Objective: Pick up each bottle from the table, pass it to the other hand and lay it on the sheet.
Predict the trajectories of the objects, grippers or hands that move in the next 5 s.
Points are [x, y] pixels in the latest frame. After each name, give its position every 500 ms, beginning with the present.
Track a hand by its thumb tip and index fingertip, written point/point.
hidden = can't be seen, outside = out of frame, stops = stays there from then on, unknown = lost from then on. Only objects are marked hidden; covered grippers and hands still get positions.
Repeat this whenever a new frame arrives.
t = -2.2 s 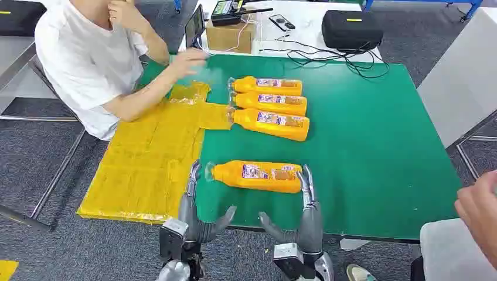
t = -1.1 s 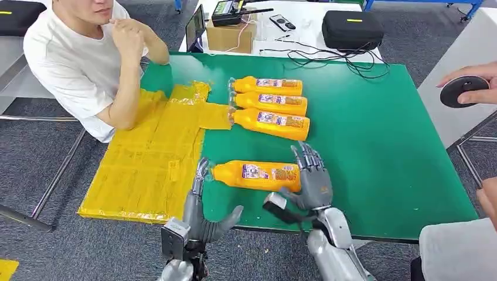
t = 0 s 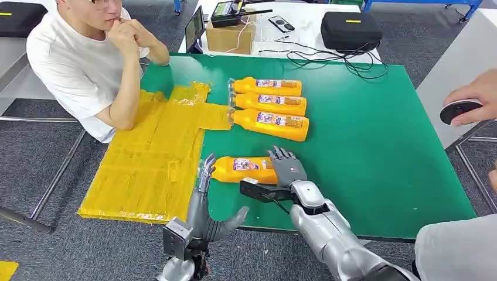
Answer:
orange detergent bottle: [252, 170] [265, 171] [279, 172] [293, 173] [266, 194] [228, 215] [224, 215] [224, 212] [221, 209] [208, 194] [187, 178]
left robot hand: [247, 208]/[213, 154] [246, 219]/[214, 164] [246, 229]/[214, 174] [245, 240]/[215, 184] [246, 243]/[218, 196] [243, 232]/[219, 194] [237, 220]/[225, 180] [239, 218]/[230, 184] [240, 219]/[226, 185] [226, 207]/[209, 173] [202, 192]/[195, 157]
right robot hand: [263, 183]/[269, 151] [270, 191]/[281, 161] [277, 198]/[293, 172] [284, 206]/[305, 183] [263, 229]/[283, 199] [232, 252]/[250, 215] [230, 251]/[245, 213] [231, 249]/[244, 201] [248, 241]/[261, 185] [294, 229]/[314, 175] [319, 232]/[346, 169]
seated person's left-side hand: [113, 28]/[122, 20] [114, 28]/[123, 21] [115, 28]/[124, 21] [116, 29]/[126, 22] [116, 27]/[125, 21] [116, 26]/[124, 20] [116, 26]/[124, 19] [115, 26]/[124, 19] [114, 25]/[124, 19] [140, 34]/[149, 30] [195, 69]/[206, 65]
seated person's right-side hand: [130, 20]/[118, 20] [131, 21]/[119, 21] [132, 21]/[121, 21] [133, 22]/[122, 22] [132, 20]/[121, 20] [132, 19]/[120, 19] [132, 19]/[120, 19] [131, 19]/[120, 19] [130, 18]/[119, 18] [127, 13]/[122, 13] [123, 8]/[128, 8]
human hand with red bracelet: [452, 123]/[444, 103] [465, 130]/[454, 108] [478, 136]/[463, 112] [492, 143]/[473, 116] outside outside outside outside outside [440, 109]/[409, 122] [388, 109]/[361, 109]

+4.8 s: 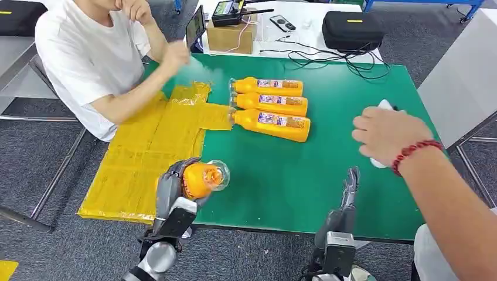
orange detergent bottle: [194, 181] [177, 174] [167, 169] [169, 168] [172, 167] [166, 146] [158, 110] [162, 103] stops
orange detergent bottle: [271, 124] [271, 126] [272, 135] [274, 156] [275, 176] [276, 188] [276, 184] [276, 177] [274, 174] [273, 171] [273, 168]
left robot hand: [208, 195]/[199, 159] [193, 189]/[191, 154] [188, 182]/[185, 148] [201, 176]/[182, 140] [214, 169]/[180, 133] [217, 173]/[166, 131] [215, 187]/[154, 136] [224, 192]/[166, 137] [229, 192]/[174, 135] [234, 192]/[180, 134] [236, 192]/[182, 134]
right robot hand: [322, 231]/[350, 170] [316, 233]/[340, 168] [312, 232]/[334, 167] [313, 226]/[332, 168] [313, 220]/[331, 170] [304, 216]/[322, 171] [293, 207]/[311, 163] [295, 194]/[308, 151] [285, 190]/[292, 150] [278, 186]/[283, 154] [278, 183]/[282, 156]
seated person's left-side hand: [179, 52]/[187, 49] [220, 94]/[234, 89] [233, 126]/[249, 119] [200, 145]/[218, 134] [168, 163]/[187, 149] [143, 153]/[159, 138] [130, 109]/[143, 97] [124, 98]/[134, 91] [118, 111]/[125, 114] [115, 117]/[121, 119] [117, 118]/[123, 121]
seated person's right-side hand: [121, 5]/[127, 7] [125, 13]/[130, 10] [125, 20]/[130, 13] [120, 25]/[125, 18] [114, 30]/[121, 22] [108, 33]/[115, 25] [104, 33]/[111, 24] [108, 50]/[112, 44] [118, 94]/[113, 98] [123, 104]/[118, 112] [125, 105]/[119, 114]
human hand with red bracelet: [391, 111]/[363, 112] [384, 106]/[358, 106] [381, 102]/[355, 102] outside outside outside [471, 77]/[455, 56] [441, 101]/[422, 82] [433, 113]/[417, 91] [439, 117]/[423, 99] [477, 97]/[452, 73]

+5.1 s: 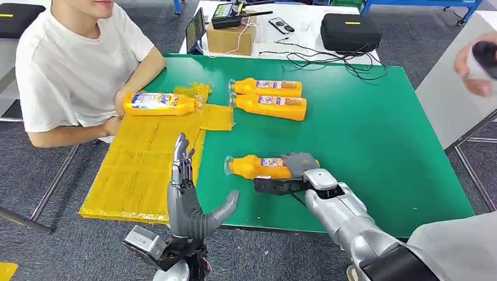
orange detergent bottle: [273, 168] [250, 156] [283, 140] [231, 158] [216, 178] [207, 181] [201, 179] [189, 174] [174, 169] [163, 172] [165, 169]
orange detergent bottle: [269, 106] [269, 106] [269, 106] [269, 106] [269, 106] [269, 106] [269, 106] [269, 106] [272, 124] [276, 159] [274, 177]
left robot hand: [236, 192]/[182, 134] [235, 190]/[192, 136] [224, 196]/[186, 151] [238, 215]/[217, 167] [232, 207]/[210, 173] [225, 194]/[199, 169] [217, 185]/[190, 164] [205, 181]/[174, 160] [191, 185]/[170, 155] [181, 189]/[174, 151] [182, 185]/[177, 144]
right robot hand: [278, 182]/[283, 156] [261, 183]/[267, 153] [270, 167]/[293, 153] [230, 193]/[250, 162] [221, 212]/[234, 174] [214, 218]/[225, 177] [210, 215]/[219, 167] [213, 213]/[225, 160] [248, 219]/[255, 166] [264, 225]/[271, 174] [263, 221]/[269, 174]
seated person's left-side hand: [117, 118]/[123, 122] [115, 117]/[121, 120] [115, 115]/[122, 118] [115, 115]/[121, 118] [115, 108]/[122, 109] [116, 65]/[127, 65] [147, 55]/[159, 71] [202, 70]/[211, 71] [251, 119]/[269, 112] [237, 130]/[257, 129] [192, 86]/[207, 89]
human hand with red bracelet: [485, 92]/[458, 66] outside outside outside outside outside outside outside [460, 158]/[424, 153] [430, 128]/[388, 137] [440, 107]/[396, 124]

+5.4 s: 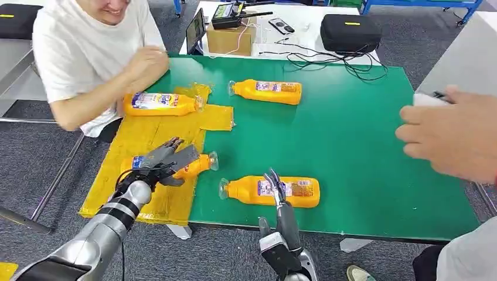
orange detergent bottle: [167, 167] [167, 166] [157, 139] [153, 126] [153, 123] stops
orange detergent bottle: [272, 191] [272, 191] [272, 191] [272, 191] [269, 187] [263, 180] [259, 174] [260, 171] [247, 181] [231, 194] [214, 207]
left robot hand: [182, 182]/[180, 139] [188, 177]/[176, 137] [194, 171]/[180, 132] [180, 187]/[158, 149] [178, 194]/[152, 156] [188, 192]/[161, 153] [197, 190]/[168, 149] [198, 188]/[168, 146] [207, 198]/[178, 156] [218, 211]/[191, 168] [229, 223]/[204, 181]
right robot hand: [262, 219]/[266, 175] [262, 221]/[271, 177] [257, 229]/[267, 181] [279, 217]/[300, 176] [286, 206]/[306, 167] [276, 199]/[289, 158] [269, 193]/[275, 151] [271, 186]/[277, 156] [258, 197]/[262, 168] [241, 213]/[244, 181] [225, 228]/[225, 194]
seated person's left-side hand: [157, 50]/[167, 57] [126, 144]/[127, 167] [115, 133]/[122, 155] [113, 118]/[123, 139] [112, 118]/[121, 136] [111, 124]/[118, 137] [110, 128]/[116, 138] stops
human hand with red bracelet: [448, 90]/[401, 113] [475, 78]/[452, 110] outside [471, 78]/[459, 57] [466, 87]/[454, 66] [456, 102]/[445, 81] [452, 111]/[440, 92] [469, 93]/[449, 85] outside outside outside

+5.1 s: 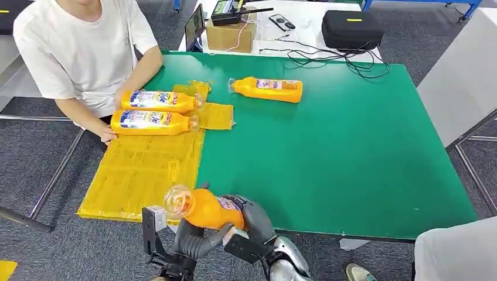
orange detergent bottle: [211, 210] [206, 207] [201, 205] [195, 196] [179, 179] [171, 171] [156, 164] [154, 161] [152, 160] [148, 152] [144, 144]
orange detergent bottle: [266, 89] [266, 89] [266, 89] [268, 90] [274, 112] [265, 193] stops
left robot hand: [231, 226]/[207, 184] [227, 221]/[203, 186] [223, 216]/[200, 187] [215, 202]/[188, 178] [195, 181]/[174, 162] [181, 188]/[183, 155] [175, 178]/[169, 145] [175, 178]/[167, 138] [179, 182]/[161, 137] [175, 186]/[141, 135] [172, 189]/[121, 132]
right robot hand: [221, 231]/[221, 196] [217, 232]/[218, 190] [213, 234]/[214, 184] [237, 224]/[245, 176] [309, 203]/[319, 163] [319, 206]/[327, 168] [312, 206]/[317, 170] [309, 207]/[315, 172] [306, 211]/[313, 174] [301, 215]/[308, 174] [295, 218]/[303, 175]
seated person's left-side hand: [111, 128]/[116, 137] [111, 127]/[116, 137] [111, 126]/[116, 137] [175, 70]/[187, 73] [249, 107]/[271, 102] [238, 165]/[262, 161] [197, 85]/[210, 86] [106, 91]/[118, 106] [96, 156]/[106, 184] [99, 145]/[106, 172] [101, 134]/[106, 160]
human hand with red bracelet: outside outside outside outside [440, 119]/[392, 127] [377, 120]/[343, 131] [380, 115]/[341, 131] [433, 72]/[396, 96] [479, 31]/[449, 61] [470, 59]/[442, 68] [462, 87]/[435, 75]

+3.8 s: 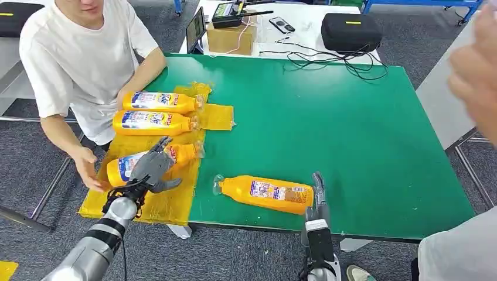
orange detergent bottle: [154, 163] [150, 155] [146, 147] [144, 142] stops
orange detergent bottle: [264, 193] [264, 193] [264, 193] [264, 187] [263, 176] [263, 174] [263, 173] [263, 169] [269, 151] [220, 178] [192, 197]
left robot hand: [180, 181]/[169, 138] [177, 184]/[149, 136] [173, 188]/[129, 133] [180, 192]/[134, 135] [194, 195]/[160, 142] [195, 197]/[164, 148] [196, 199]/[166, 153] [196, 199]/[166, 157] [222, 222]/[193, 179] [228, 223]/[198, 184] [219, 214]/[192, 170]
right robot hand: [308, 210]/[315, 174] [303, 213]/[310, 174] [298, 217]/[305, 174] [292, 207]/[300, 165] [284, 189]/[292, 152] [273, 187]/[279, 157] [268, 186]/[273, 160] [269, 183]/[276, 158] [265, 179]/[287, 150] [225, 205]/[236, 169] [208, 223]/[210, 185]
seated person's left-side hand: [96, 160]/[106, 189] [98, 149]/[106, 177] [100, 138]/[106, 165] [101, 137]/[108, 157] [100, 144]/[110, 157] [101, 144]/[111, 157] [98, 128]/[106, 139] [96, 69]/[107, 66] [115, 56]/[127, 53] [143, 71]/[151, 73] [148, 74]/[156, 77]
human hand with red bracelet: [483, 19]/[452, 58] [474, 47]/[445, 65] [465, 76]/[438, 72] [465, 100]/[438, 81] [473, 112]/[446, 91] [473, 117]/[447, 99] [473, 102]/[453, 81] [481, 60]/[476, 25] outside outside outside

